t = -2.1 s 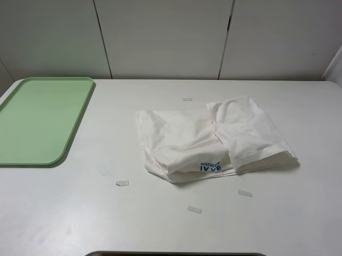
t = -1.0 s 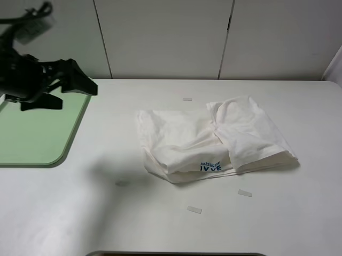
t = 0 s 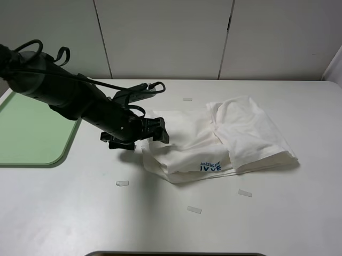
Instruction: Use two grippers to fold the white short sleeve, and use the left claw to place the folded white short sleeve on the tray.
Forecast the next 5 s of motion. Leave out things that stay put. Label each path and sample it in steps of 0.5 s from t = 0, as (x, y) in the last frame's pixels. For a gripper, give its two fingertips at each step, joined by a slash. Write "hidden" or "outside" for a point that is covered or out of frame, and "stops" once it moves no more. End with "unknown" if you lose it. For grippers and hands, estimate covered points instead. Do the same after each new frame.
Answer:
white short-sleeve shirt: (214, 141) (215, 141) (216, 142) (209, 144) (191, 147) (172, 151) (161, 152) (154, 151) (148, 150) (159, 152) (172, 149)
left gripper: (135, 148)/(169, 141) (151, 145)/(167, 142) (161, 143)/(166, 143) (153, 141)/(158, 141) (135, 138)/(140, 138) (117, 135)/(121, 134) (112, 131)/(116, 130) (114, 127)/(117, 126) (116, 123)/(119, 122) (140, 120)/(144, 120) (164, 115)/(168, 115)

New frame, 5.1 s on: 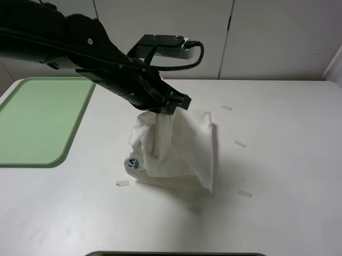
left gripper: (168, 114)/(172, 114) (185, 135)/(189, 135) (179, 127)/(205, 135) (151, 120)/(188, 127) (169, 117)/(204, 125) (195, 105)/(233, 113) (182, 109)/(223, 119) (198, 135)/(241, 147) (204, 126)/(250, 138) (174, 112)/(219, 123) (125, 121)/(164, 131)

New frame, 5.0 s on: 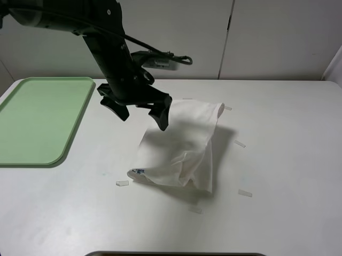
white short-sleeve shirt: (178, 144) (178, 145) (178, 148) (177, 149) (170, 149) (125, 126) (89, 115) (71, 113) (52, 109) (45, 105) (39, 108)
left gripper: (125, 121)/(164, 131) (136, 144)/(175, 153) (142, 157)/(179, 170) (156, 163)/(170, 168) (154, 165)/(157, 167) (108, 134)/(111, 136) (73, 122)/(77, 124) (56, 120)/(60, 122) (34, 116)/(38, 118) (26, 111)/(30, 112) (20, 113)/(24, 115)

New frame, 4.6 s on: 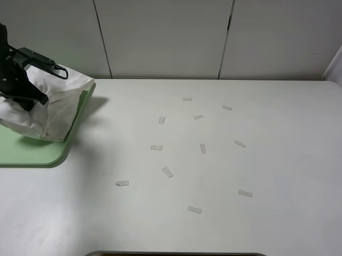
white short-sleeve shirt: (44, 105) (38, 109) (34, 113) stops
left gripper: (25, 110)/(29, 111) (18, 113)/(23, 115) (1, 106)/(29, 115) (0, 89)/(24, 98) (0, 74)/(19, 83) outside outside outside outside outside outside

